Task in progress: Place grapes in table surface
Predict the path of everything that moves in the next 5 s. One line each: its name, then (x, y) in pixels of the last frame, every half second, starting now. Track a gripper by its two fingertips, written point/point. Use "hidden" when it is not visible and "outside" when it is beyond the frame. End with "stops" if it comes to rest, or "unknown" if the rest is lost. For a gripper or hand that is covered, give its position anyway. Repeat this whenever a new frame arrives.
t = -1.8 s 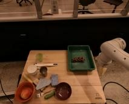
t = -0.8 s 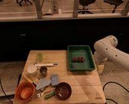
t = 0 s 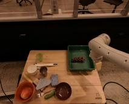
robot's right gripper: (98, 70)/(91, 58) (98, 69)/(89, 58) (97, 68)/(88, 57) (96, 66)/(86, 57) (96, 64)/(85, 56) (95, 62)/(84, 55) (94, 61)/(83, 54) (94, 60)/(83, 53) (93, 59)/(82, 52) (92, 59)/(82, 52) (91, 59)/(81, 52)

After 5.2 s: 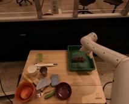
robot's right gripper: (91, 59)/(81, 52) (90, 59)/(80, 53) (89, 61)/(79, 53) (88, 62)/(79, 54) (88, 63)/(79, 55) (88, 64)/(79, 56) (87, 64)/(80, 58) (85, 62)/(83, 60) (85, 60)/(84, 59) (87, 59)/(85, 58) (89, 60)/(85, 56)

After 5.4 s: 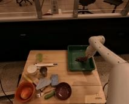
bunch of dark red grapes: (82, 59) (82, 60) (84, 60) (84, 61) (84, 61) (84, 61) (84, 60) (83, 61) (84, 60) (85, 60) (86, 59)
robot's right gripper: (89, 60)/(86, 57) (91, 61)/(86, 56) (93, 63)/(85, 54) (93, 63)/(85, 55) (92, 65)/(84, 56) (91, 66)/(84, 57) (90, 66)/(84, 59) (88, 64)/(86, 61) (89, 62)/(88, 61) (90, 61)/(89, 60) (90, 60)/(89, 59)

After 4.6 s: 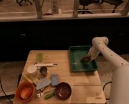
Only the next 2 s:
bunch of dark red grapes: (86, 60) (86, 59) (85, 59) (84, 59) (83, 60)
robot's right gripper: (90, 61)/(89, 60) (91, 60)/(89, 59) (90, 61)/(87, 58) (88, 60)/(87, 59) (87, 61)/(85, 59)

